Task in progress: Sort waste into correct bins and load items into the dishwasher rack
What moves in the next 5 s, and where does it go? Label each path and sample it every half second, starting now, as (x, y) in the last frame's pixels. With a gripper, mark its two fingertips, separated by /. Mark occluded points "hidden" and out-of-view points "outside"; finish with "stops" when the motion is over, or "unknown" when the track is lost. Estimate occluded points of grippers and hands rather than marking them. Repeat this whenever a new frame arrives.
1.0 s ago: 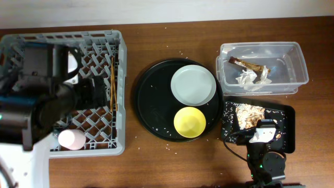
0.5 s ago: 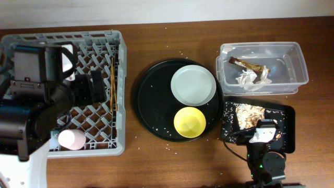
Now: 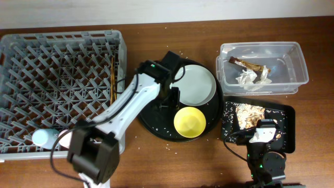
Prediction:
yellow bowl: (189, 122) (120, 98) (63, 79) (73, 84) (80, 87) stops
pale grey plate: (194, 86) (194, 86) (194, 86) (194, 86) (194, 86) hidden hidden (22, 82) (37, 78) (45, 77) (46, 84)
robot's left gripper: (159, 105)/(175, 106) (164, 117)/(164, 117) (57, 85)/(57, 85) (76, 93)/(83, 93) (122, 77)/(146, 77) (176, 101)/(176, 101) (21, 77)/(21, 77) (15, 102)/(15, 102) (27, 79)/(27, 79) (22, 85)/(22, 85) (43, 100)/(79, 96)

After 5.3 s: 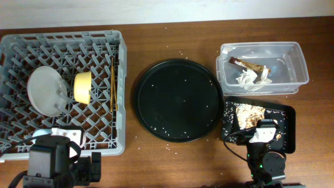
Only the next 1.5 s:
robot's left gripper: (61, 156)/(97, 156) (81, 113)/(112, 112) (87, 120)/(115, 120) (87, 120)/(115, 120)

